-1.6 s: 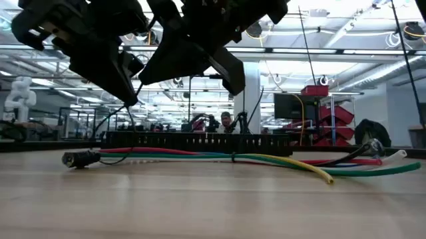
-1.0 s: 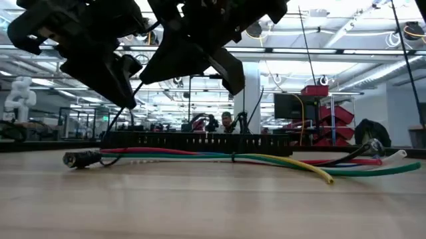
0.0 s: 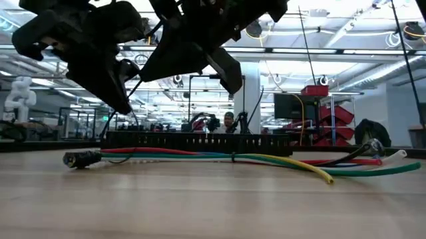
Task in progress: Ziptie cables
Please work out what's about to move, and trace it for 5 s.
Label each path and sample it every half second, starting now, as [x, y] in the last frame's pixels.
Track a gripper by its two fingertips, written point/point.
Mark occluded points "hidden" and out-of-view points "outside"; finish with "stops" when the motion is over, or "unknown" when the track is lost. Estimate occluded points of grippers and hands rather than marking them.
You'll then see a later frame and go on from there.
black zip tie: [124, 110] [125, 109] [125, 109] [127, 108] [131, 103] [135, 99] [143, 97] [159, 99] [168, 81] [156, 91] [162, 92]
black zip tie: [248, 125] [248, 125] [248, 125] [247, 125] [244, 126] [240, 127] [238, 127] [239, 126] [245, 126] [238, 125] [239, 125]
left gripper: [125, 115]/[130, 111] [128, 113]/[133, 109] [131, 112]/[136, 108] [133, 111]/[138, 107] [130, 116]/[135, 112] [127, 120]/[133, 116] [131, 125]/[137, 121] [145, 131]/[150, 127] [156, 114]/[161, 110] [136, 131]/[142, 127] [146, 127]/[152, 123]
right gripper: [144, 82]/[139, 74] [144, 83]/[140, 75] [145, 83]/[140, 76] [148, 80]/[143, 73] [159, 63]/[154, 56] [170, 46]/[166, 40] [189, 50]/[185, 44] [220, 84]/[216, 80] [245, 6]/[240, 2] [218, 12]/[214, 6] [244, 14]/[239, 8]

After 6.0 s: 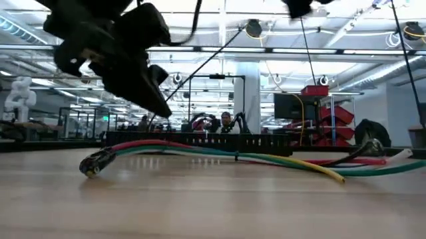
multicolored cable bundle: [248, 157] [244, 155] [240, 153] [238, 152] [238, 152] [235, 153] [229, 157] [220, 158] [220, 159] [225, 159] [226, 159]
black zip tie: [173, 94] [162, 85] [151, 77] [144, 72] [144, 72] [146, 73] [150, 76] [152, 76] [152, 91] [159, 93] [176, 85]
black zip tie: [240, 125] [237, 124] [234, 123] [232, 122] [232, 122] [230, 124] [228, 126] [229, 126] stops
left gripper: [166, 118]/[171, 114] [157, 106]/[163, 101] [149, 93]/[154, 89] [145, 85]/[150, 80] [147, 84]/[152, 80] [146, 97]/[152, 92] [144, 122]/[149, 117] [137, 140]/[143, 135] [140, 127]/[147, 122] [123, 92]/[103, 89] [88, 107]/[40, 105]
right gripper: [295, 18]/[290, 12] [275, 28]/[269, 11] [255, 38]/[247, 10] [218, 44]/[210, 19] [169, 42]/[164, 32] [152, 39]/[149, 30] [156, 36]/[153, 28] [165, 27]/[162, 18] [192, 48]/[185, 40] [244, 89]/[234, 82] [279, 122]/[273, 115]

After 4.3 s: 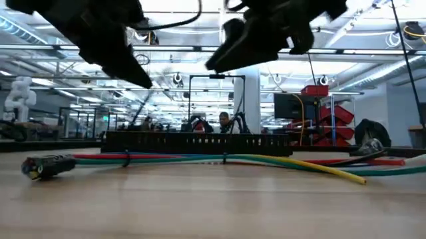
multicolored cable bundle: [225, 159] [225, 159] [228, 158] [232, 158] [234, 158] [248, 159] [251, 159] [227, 158] stops
black zip tie: [146, 100] [177, 84] [173, 86] [169, 87] [162, 83] [173, 86] [170, 93] [169, 126] [223, 156] [230, 157] [233, 167]
black zip tie: [232, 126] [232, 126] [232, 126] [233, 126] [234, 125] [234, 125] [234, 125] [238, 124] [242, 122] stops
left gripper: [147, 88]/[152, 84] [88, 98]/[30, 97] [89, 122]/[55, 118] [89, 146]/[80, 140] [90, 167]/[101, 157] [113, 172]/[124, 157] [108, 173]/[121, 159] [56, 150]/[73, 144] [85, 138]/[104, 131] [90, 155]/[118, 155] [99, 167]/[109, 163]
right gripper: [218, 72]/[206, 66] [283, 115]/[276, 107] [273, 134]/[267, 126] [262, 152]/[258, 146] [254, 167]/[251, 161] [254, 167]/[251, 161] [255, 167]/[251, 161] [253, 165]/[249, 159] [249, 162]/[245, 156] stops

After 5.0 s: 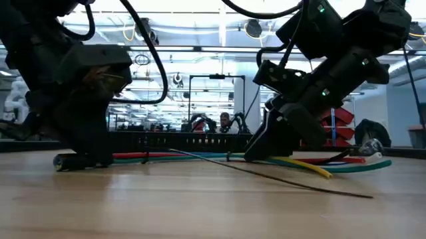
multicolored cable bundle: [226, 157] [179, 154] [165, 152] [172, 136] [186, 120] [206, 112] [225, 104] [219, 116] [214, 129] [215, 139] [222, 142]
black zip tie: [233, 167] [150, 166] [136, 166] [166, 156] [178, 143] [179, 134] [180, 125] [165, 129] [152, 133] [152, 134] [159, 131]
black zip tie: [243, 122] [203, 123] [192, 123] [204, 115] [215, 101] [223, 87] [230, 73] [223, 89] [217, 104] [217, 114] [229, 114]
black slotted cable duct: [196, 144] [196, 144] [196, 144] [196, 144] [196, 144] [196, 144] [196, 144] [196, 144] [196, 144] [199, 144] [208, 144]
left gripper: [99, 167]/[109, 163] [70, 151]/[78, 147] [67, 142]/[74, 139] [83, 114]/[92, 111] [101, 100]/[110, 97] [120, 105]/[127, 102] [138, 110]/[144, 107] [132, 118]/[138, 116] [126, 127]/[131, 125] [123, 135]/[129, 133] [133, 134]/[138, 132]
right gripper: [248, 161]/[244, 156] [253, 116]/[249, 111] [241, 127]/[235, 119] [222, 156]/[218, 149] [224, 151]/[221, 146] [237, 132]/[234, 127] [250, 112]/[247, 108] [242, 125]/[239, 121] [237, 136]/[233, 132] [241, 142]/[237, 139] [253, 143]/[246, 140]

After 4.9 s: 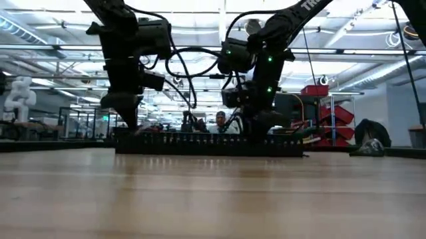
multicolored cable bundle: [222, 141] [220, 146] [212, 146] [205, 146] [203, 146] [201, 146] [198, 146] [195, 146] [190, 146] stops
black zip tie: [158, 133] [164, 123] [166, 117] [169, 112] [171, 107] [169, 107] [165, 109] [162, 110] [161, 98] [162, 92] [164, 98]
black zip tie: [228, 116] [234, 110] [231, 107] [228, 104] [223, 100] [222, 100] [222, 100] [222, 100] [220, 100] stops
black slotted cable duct: [209, 144] [203, 144] [193, 144] [183, 144] [181, 144] [179, 144] [177, 144] [175, 144] [170, 144] stops
left gripper: [132, 133]/[137, 131] [137, 141]/[144, 139] [125, 133]/[132, 132] [114, 124]/[120, 124] [137, 107]/[141, 105] [141, 115]/[146, 112] [139, 130]/[145, 126] [136, 144]/[144, 140] [132, 147]/[141, 143] stops
right gripper: [255, 144]/[248, 141] [243, 138]/[238, 135] [241, 134]/[236, 130] [239, 130]/[233, 125] [233, 96]/[230, 92] [211, 99]/[208, 95] [184, 113]/[182, 109] [158, 127]/[156, 122] [152, 130]/[151, 126] [152, 129]/[150, 125] [152, 127]/[150, 121]

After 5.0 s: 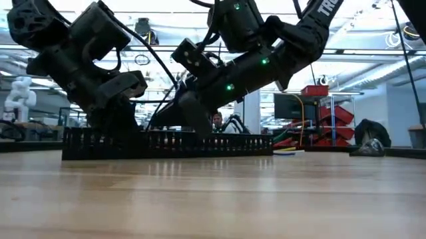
black zip tie: [164, 98] [165, 92] [164, 79] [166, 83] [165, 83] [159, 86] [154, 91] [155, 103] [164, 127] [172, 142] [172, 142]
left gripper: [132, 147]/[142, 143] [133, 147]/[143, 143] [133, 147]/[144, 143] [133, 147]/[144, 143] [133, 147]/[144, 143] [133, 147]/[144, 143] [133, 147]/[144, 143] [136, 143]/[146, 138] [151, 120]/[157, 112] [178, 102]/[181, 89] [201, 117]/[209, 107]
right gripper: [152, 127]/[150, 121] [150, 124]/[148, 118] [148, 124]/[146, 119] [151, 132]/[148, 126] [149, 133]/[147, 127] [147, 135]/[144, 130] [149, 140]/[146, 135] [155, 141]/[152, 135] [169, 116]/[166, 108] [220, 80]/[217, 72] [269, 97]/[265, 93]

